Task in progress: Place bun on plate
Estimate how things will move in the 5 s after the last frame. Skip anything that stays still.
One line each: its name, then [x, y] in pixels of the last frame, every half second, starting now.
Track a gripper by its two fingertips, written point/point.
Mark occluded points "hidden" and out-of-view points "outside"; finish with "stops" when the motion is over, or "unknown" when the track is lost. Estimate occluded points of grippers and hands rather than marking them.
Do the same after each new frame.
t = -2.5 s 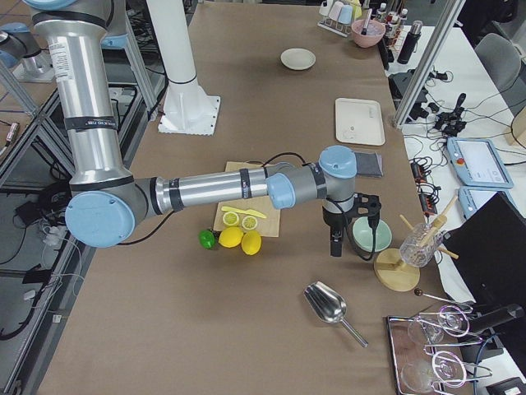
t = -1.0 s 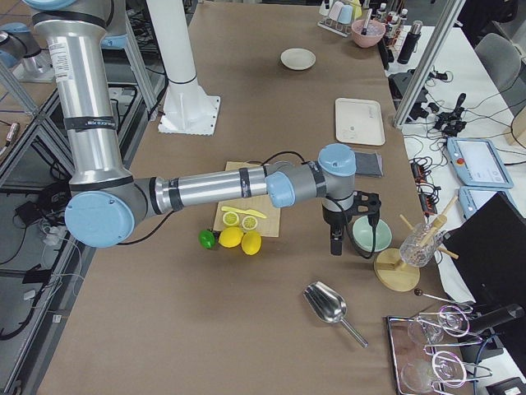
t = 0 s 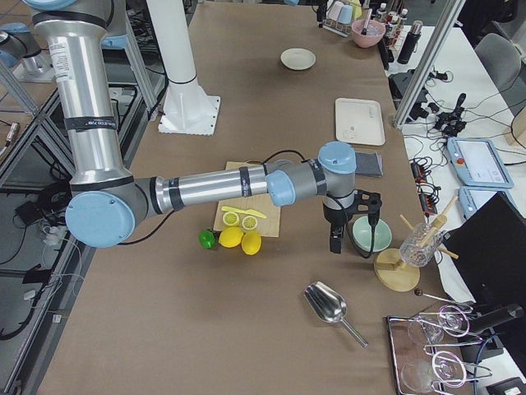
round cream plate: [298, 58] [298, 58] [298, 58] [298, 59] [299, 60] [302, 65] [306, 71] [300, 83] [284, 104] [276, 115] [275, 117]
robot's left gripper: [320, 30]/[315, 37] [311, 47]/[305, 54] [308, 49]/[303, 55] [307, 50]/[303, 55] [305, 54]/[304, 54] [305, 54]/[304, 54] [311, 55]/[311, 55] [305, 77]/[305, 77] [286, 99]/[286, 100] [281, 106]/[280, 106] [295, 94]/[289, 98]

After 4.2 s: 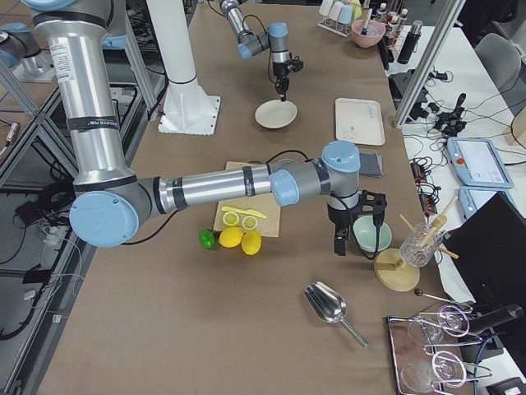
pale bun: hidden hidden hidden [256, 183] [256, 183] [256, 183] [256, 183] [256, 183] [256, 183] [256, 183] [267, 170]
robot's left gripper: [282, 104]/[282, 104] [285, 103]/[283, 105] [305, 81]/[299, 87] [324, 54]/[318, 59] [327, 46]/[321, 52] stops
robot's right gripper: [345, 229]/[342, 254] [347, 227]/[343, 252] [353, 217]/[350, 242] [344, 193]/[342, 216] [316, 163]/[313, 182] [287, 157]/[284, 174] [267, 167]/[265, 183] [260, 171]/[259, 187] [259, 176]/[257, 188] [259, 180]/[258, 186] [268, 175]/[268, 177]

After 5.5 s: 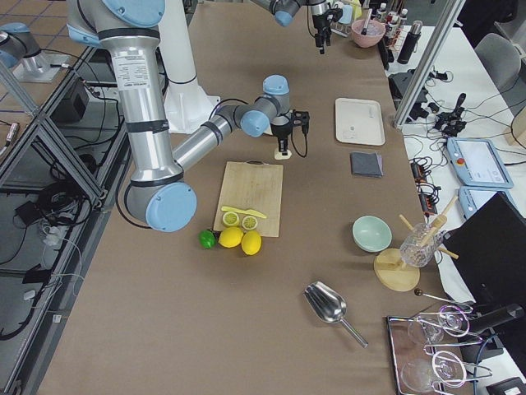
pale bun: [283, 154] [282, 139] [281, 124] [279, 110] [278, 112] [280, 113] stops
robot's left gripper: [327, 48]/[321, 55] [325, 52]/[319, 59] [324, 54]/[317, 61] [321, 57]/[314, 64] [321, 59]/[313, 66] [321, 60]/[313, 66] [321, 60]/[313, 67] [321, 61]/[314, 68] [323, 57]/[317, 64] [333, 39]/[329, 47] [340, 17]/[340, 25]
robot's right gripper: [284, 153]/[284, 155] [295, 126]/[295, 128] [287, 112]/[288, 114] [280, 109]/[281, 110] [279, 111]/[279, 112] [277, 106]/[280, 114] [276, 100]/[281, 115] [287, 100]/[291, 116] [310, 105]/[315, 122] [328, 127]/[334, 146] [323, 175]/[329, 197]

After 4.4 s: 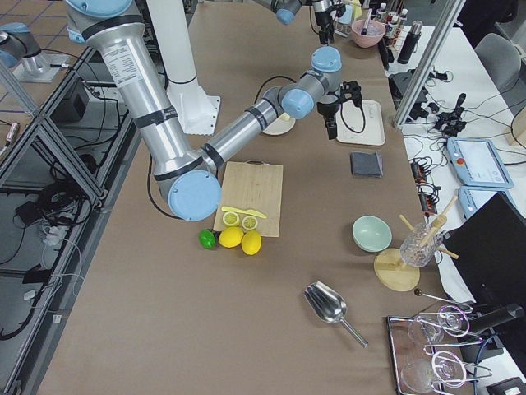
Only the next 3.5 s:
robot's left gripper: [331, 45]/[326, 53] [339, 21]/[338, 29] [339, 9]/[341, 16] [337, 3]/[340, 10] [333, 1]/[337, 8] outside/[334, 3] outside outside
robot's right gripper: [326, 119]/[331, 138] [326, 161]/[332, 183] [316, 204]/[321, 228] [314, 216]/[318, 241] [317, 216]/[321, 242] [323, 215]/[328, 241] [329, 216]/[333, 241] [329, 216]/[333, 241]

